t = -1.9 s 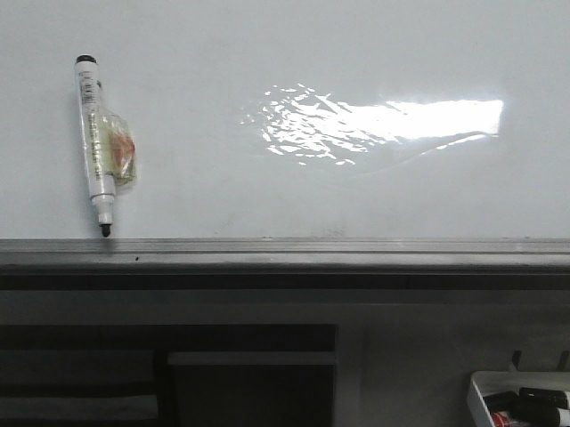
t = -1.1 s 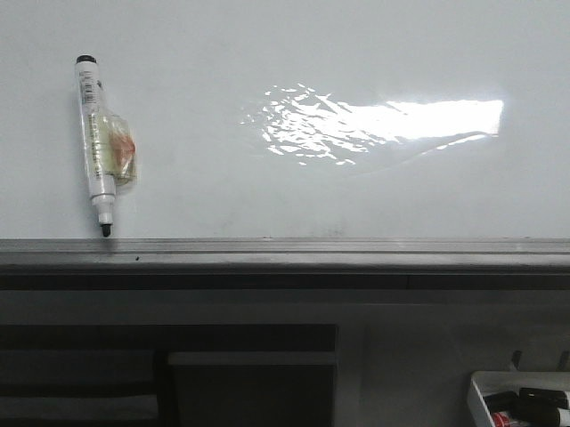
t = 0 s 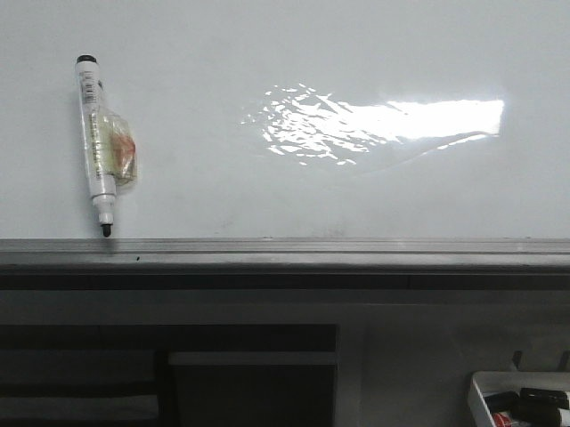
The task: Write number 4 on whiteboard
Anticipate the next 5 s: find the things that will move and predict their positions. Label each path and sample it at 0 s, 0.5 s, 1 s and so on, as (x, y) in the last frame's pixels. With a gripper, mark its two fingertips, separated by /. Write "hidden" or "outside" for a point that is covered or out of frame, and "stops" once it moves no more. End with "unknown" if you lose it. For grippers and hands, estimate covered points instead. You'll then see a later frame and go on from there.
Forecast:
white marker with taped magnet: (102, 143) (102, 143) (102, 143) (102, 143) (102, 143) (102, 143) (102, 143) (112, 143) (149, 134) (205, 102) (207, 113)
left gripper: outside outside outside outside outside outside (127, 157)/(69, 148) (154, 191)/(99, 166) (153, 198)/(124, 175) (187, 183)/(161, 140) (188, 196)/(160, 147)
right gripper: outside outside outside outside outside outside outside outside outside (317, 34)/(379, 47) (178, 62)/(266, 71)

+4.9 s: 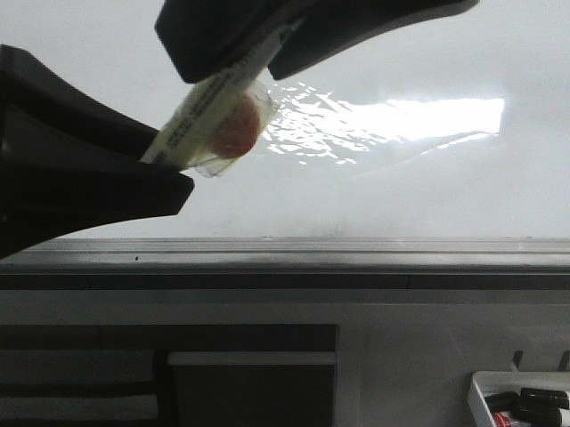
white marker with taped magnet: (210, 110) (193, 124) (211, 114) (228, 105) (245, 98) (259, 97) (273, 96) (226, 103) (191, 108) (171, 93) (110, 104)
left gripper: (188, 194)/(162, 148) (189, 206)/(153, 145) (123, 141)/(98, 96) (57, 75)/(44, 48) (4, 21)/(0, 8) (4, 17)/(0, 4) (4, 13)/(0, 0) (110, 109)/(88, 72) (194, 183)/(161, 136) (177, 159)/(142, 146) (127, 155)/(90, 143)
right gripper: (175, 59)/(272, 68) (193, 74)/(242, 81) (208, 71)/(252, 78) (223, 67)/(261, 75) (238, 64)/(272, 72) (253, 61)/(287, 68) (268, 58)/(302, 64) (217, 57)/(260, 64) (178, 57)/(229, 65) (152, 30)/(248, 35) outside

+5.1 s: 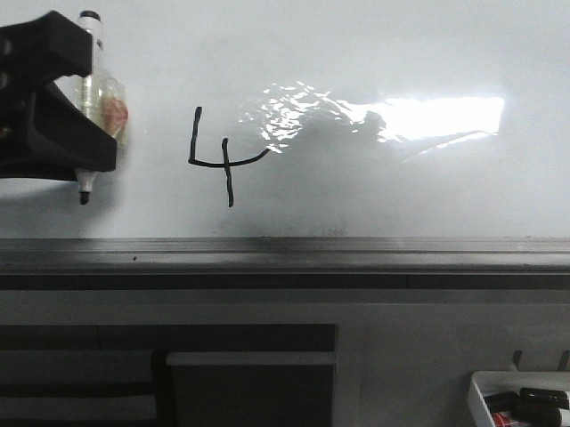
white marker with taped magnet: (96, 108) (113, 119) (124, 126) (125, 125) (123, 125) (123, 125) (124, 125) (121, 125) stops
left gripper: (116, 156)/(78, 142) (140, 155)/(90, 161) (154, 155)/(97, 172) outside outside outside outside outside outside outside outside

